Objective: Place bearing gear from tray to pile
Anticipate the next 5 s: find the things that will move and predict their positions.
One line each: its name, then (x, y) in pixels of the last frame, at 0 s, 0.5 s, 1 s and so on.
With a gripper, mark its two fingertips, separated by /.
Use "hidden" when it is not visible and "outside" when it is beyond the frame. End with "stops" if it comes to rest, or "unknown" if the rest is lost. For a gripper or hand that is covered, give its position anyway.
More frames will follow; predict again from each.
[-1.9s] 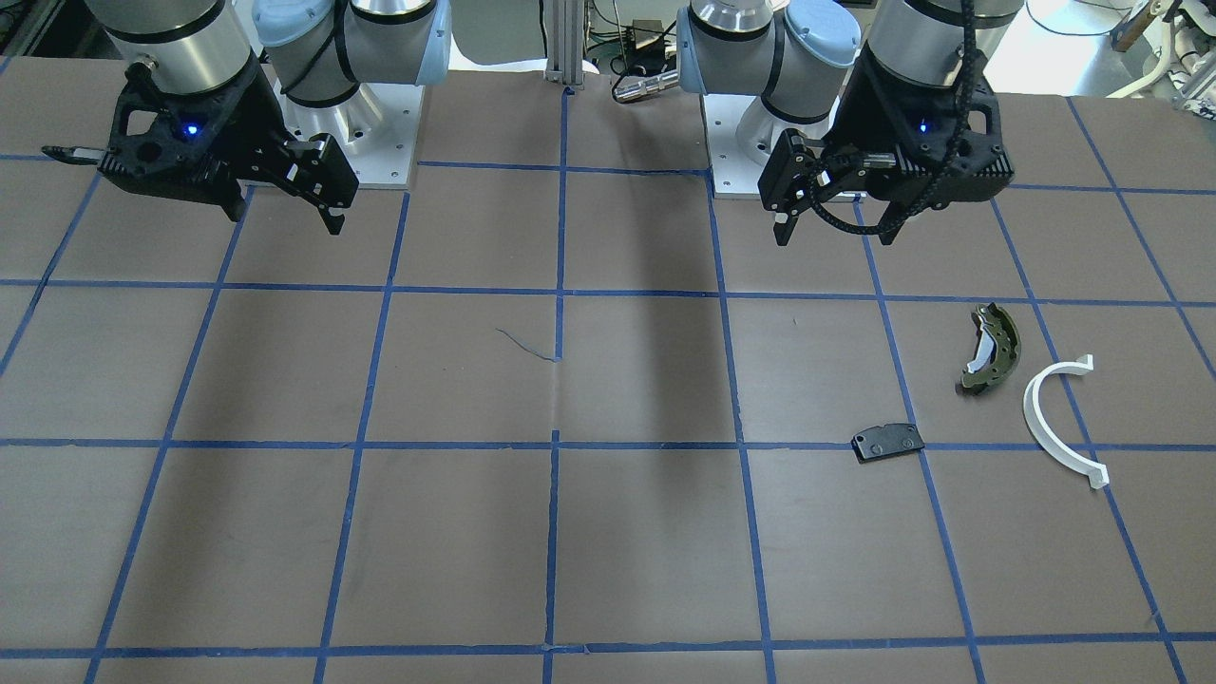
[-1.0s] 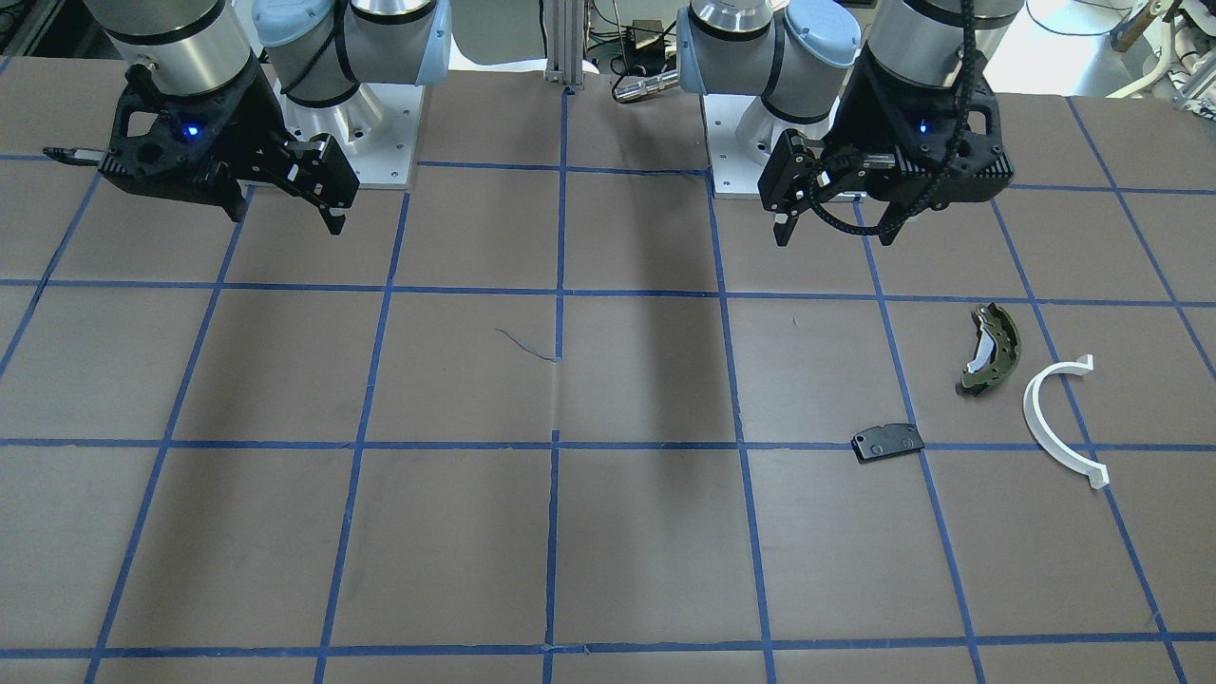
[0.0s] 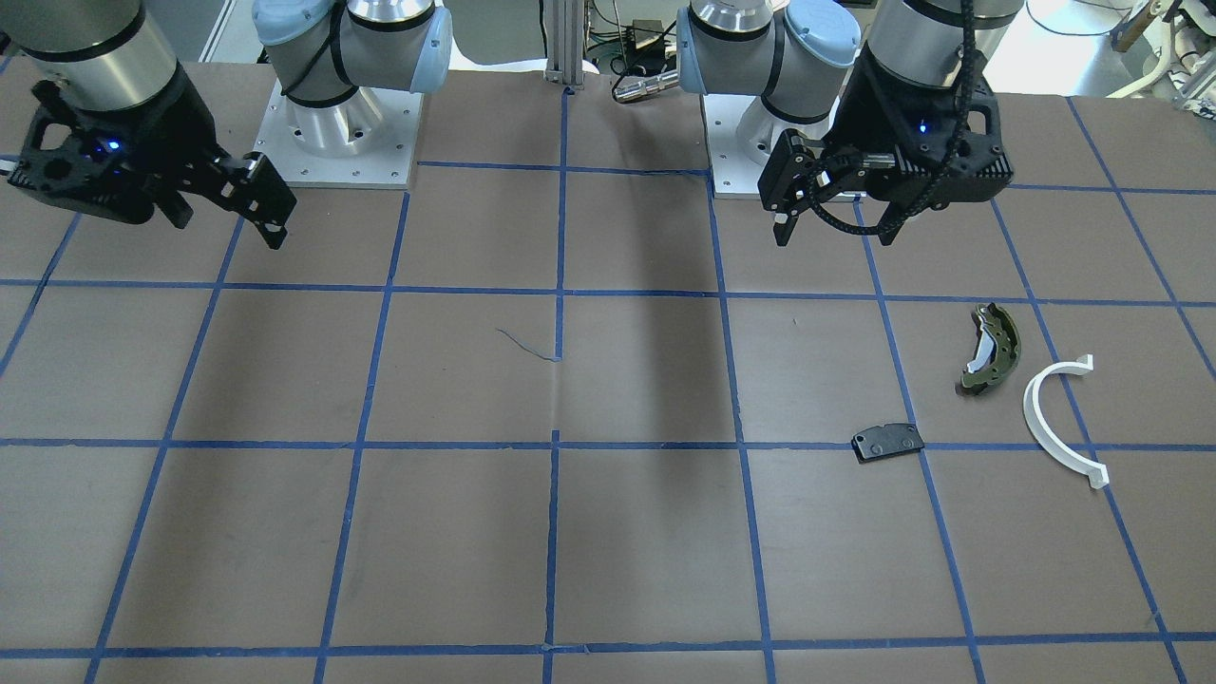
robot's right gripper: (275, 241)/(189, 221) (159, 248)/(73, 230) (53, 260)/outside outside outside outside outside outside outside outside outside

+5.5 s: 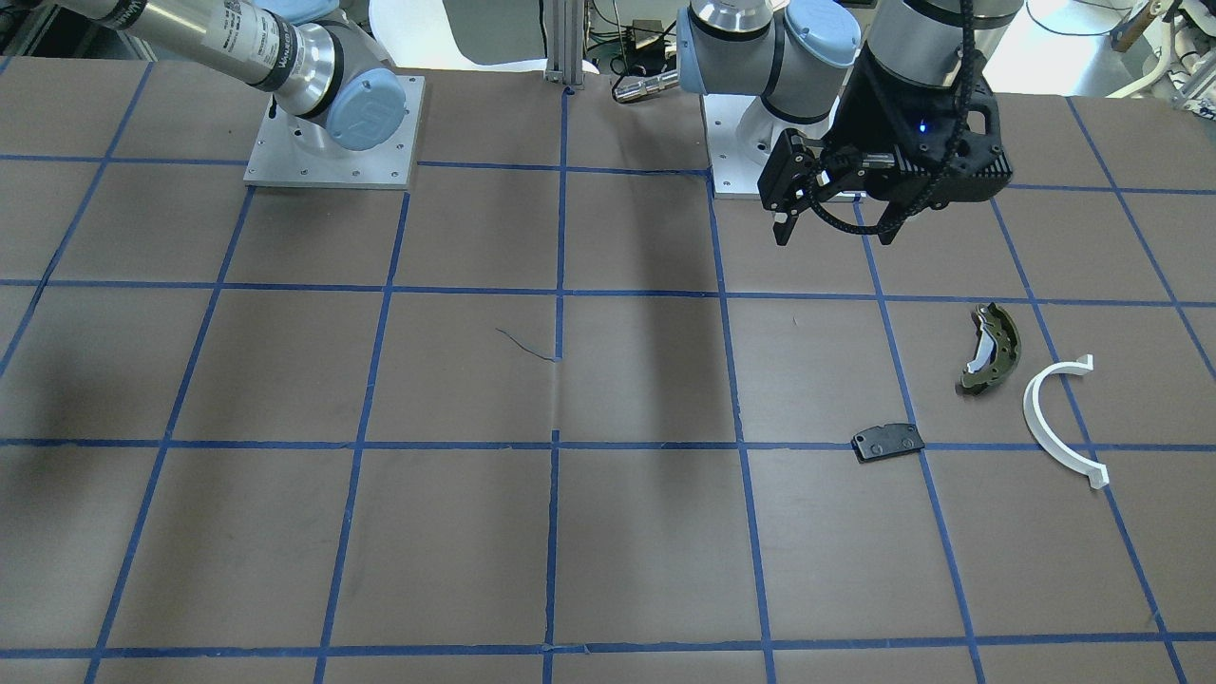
robot's left gripper: (878, 238)/(783, 238) (878, 238)/(783, 238) (878, 237)/(783, 238) (878, 237)/(783, 238) (878, 237)/(783, 237) (876, 241)/(781, 242) (879, 250)/(784, 252) (863, 270)/(772, 273) (816, 305)/(737, 309) (748, 332)/(682, 337) (684, 348)/(621, 349)
robot's right gripper: outside outside outside (207, 443)/(186, 444) (457, 433)/(438, 432) (577, 384)/(560, 383) (614, 367)/(598, 367) (611, 387)/(550, 385) (466, 429)/(393, 435) (272, 421)/(194, 427) (60, 380)/outside

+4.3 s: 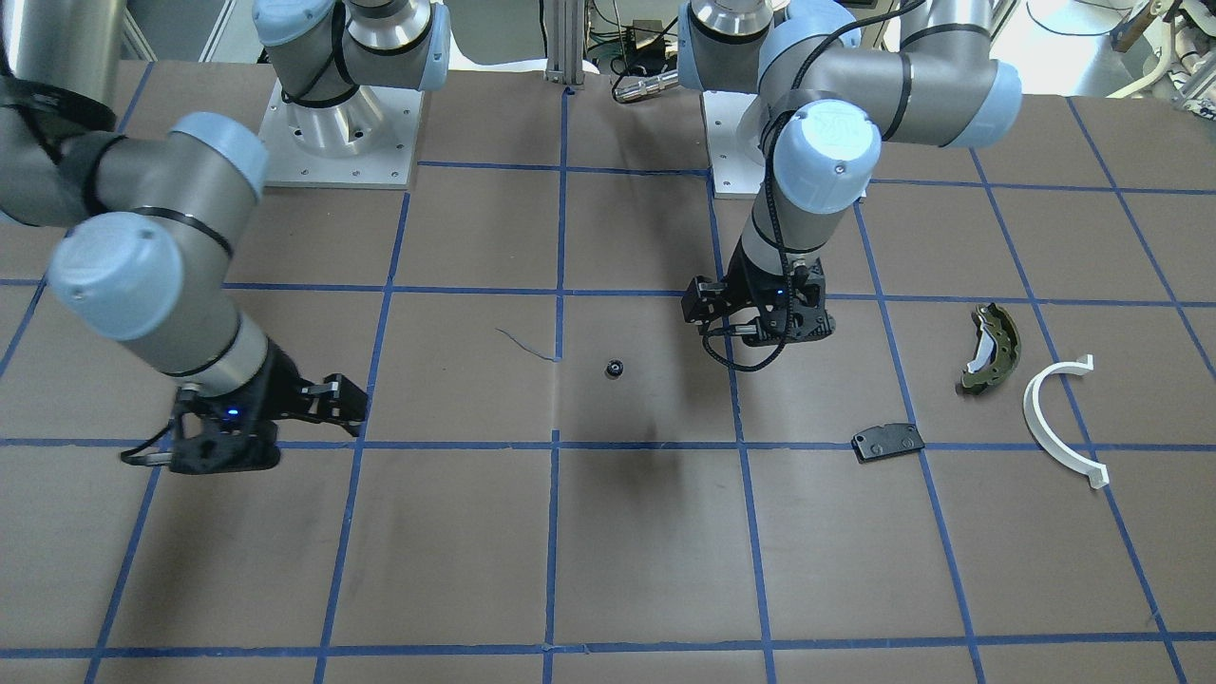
small black bearing gear: (614, 369) (614, 369) (614, 369) hidden hidden hidden hidden hidden hidden hidden (899, 367)
robot's left gripper: (778, 321)/(708, 328) (710, 340)/(646, 342) (666, 358)/(604, 360) (657, 366)/(599, 367) (642, 374)/(609, 374) (639, 379)/(622, 379) (696, 396)/(677, 396) (813, 376)/(796, 375) (915, 367)/(898, 365) (919, 366)/(902, 364) (930, 370)/(899, 367)
robot's right gripper: (361, 428)/(285, 435) (158, 405)/(76, 416) outside outside outside outside outside outside outside outside outside

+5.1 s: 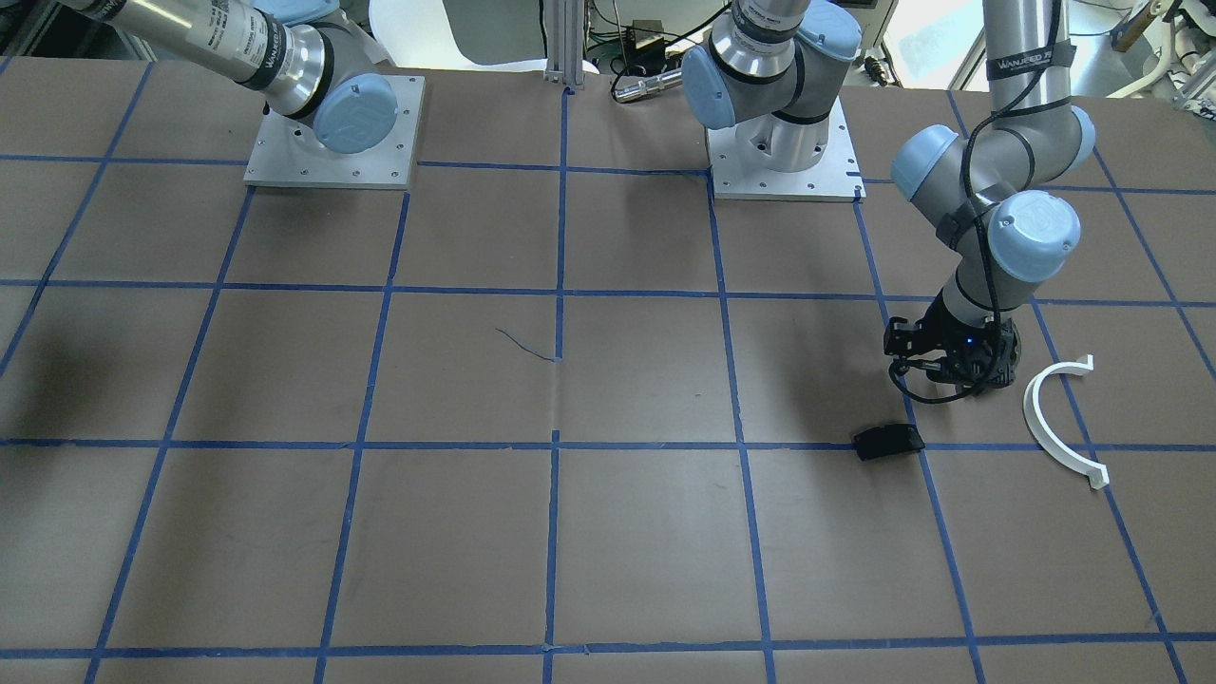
robot's left gripper: (939, 370)/(900, 366) (950, 364)/(879, 358) (886, 330)/(806, 333) (849, 234)/(756, 230) (855, 210)/(760, 207) (853, 206)/(759, 202) (853, 205)/(758, 201) (854, 208)/(759, 204) (830, 246)/(743, 243) (787, 323)/(714, 321) (724, 347)/(659, 349)
robot's right gripper: outside outside outside (26, 407)/(6, 409) (220, 379)/(202, 378) (406, 365)/(389, 361) (548, 379)/(532, 375) (619, 377)/(603, 374) (620, 384)/(580, 374) (510, 378)/(440, 370) (378, 324)/(301, 319)

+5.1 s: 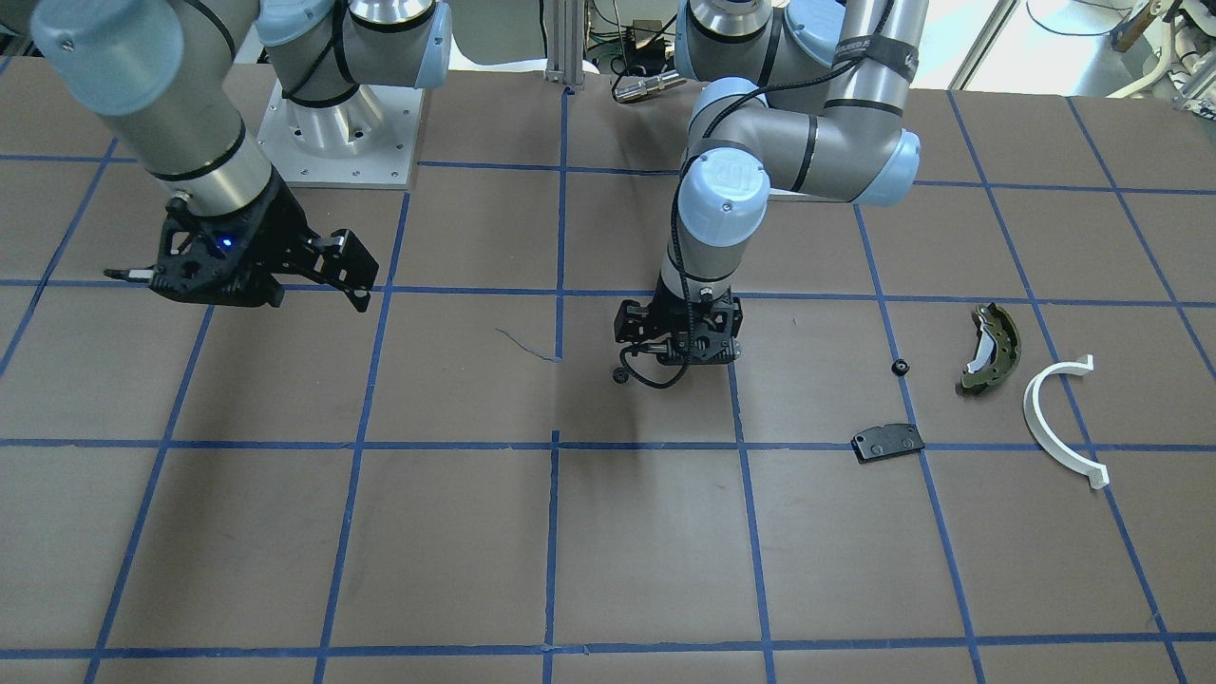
small black bearing gear: (619, 374) (619, 374) hidden hidden hidden hidden hidden hidden (920, 361) stops
robot's left gripper: (707, 349)/(643, 351) (663, 366)/(600, 367) (655, 379)/(594, 380) (635, 381)/(605, 381) (649, 390)/(628, 390) (745, 385)/(723, 385) (886, 375)/(865, 371) (933, 364)/(913, 360) (940, 364)/(909, 357) (949, 370)/(885, 357) (898, 324)/(824, 320)
robot's right gripper: (364, 307)/(286, 302) (310, 246)/(220, 242) (320, 235)/(229, 229) (331, 241)/(240, 233) stops

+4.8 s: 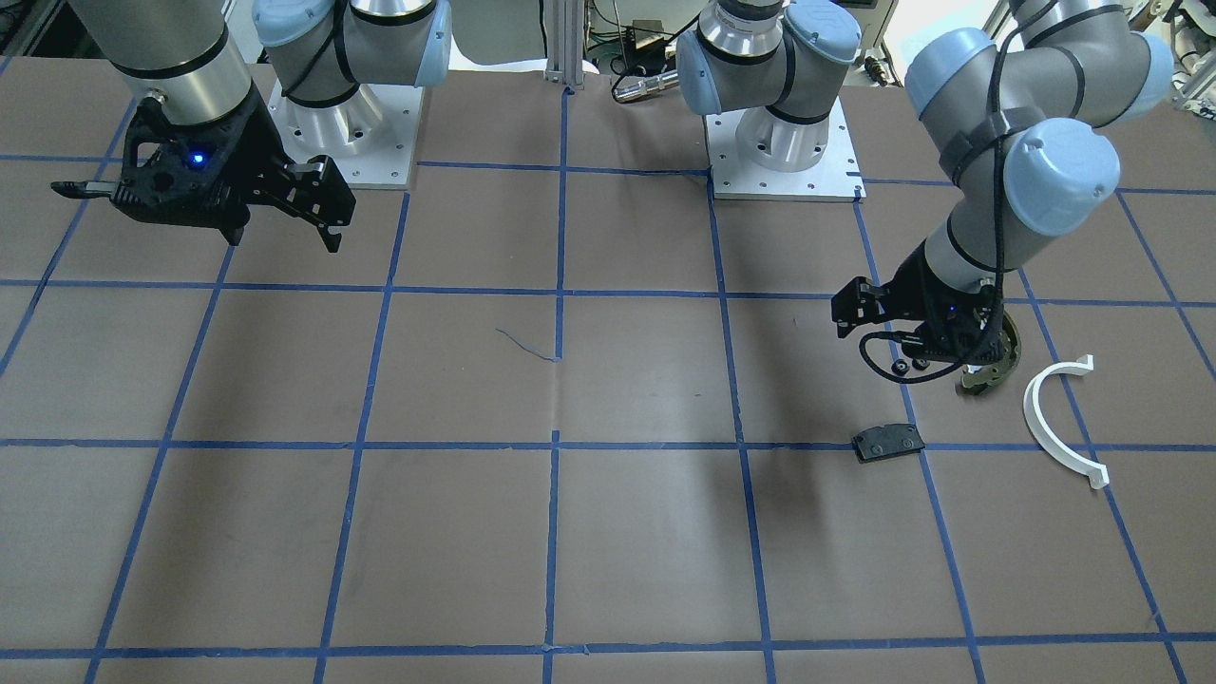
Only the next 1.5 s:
robot's left gripper: (918, 345)/(848, 337) (855, 275)/(773, 272) (846, 215)/(755, 209) (846, 209)/(752, 199)

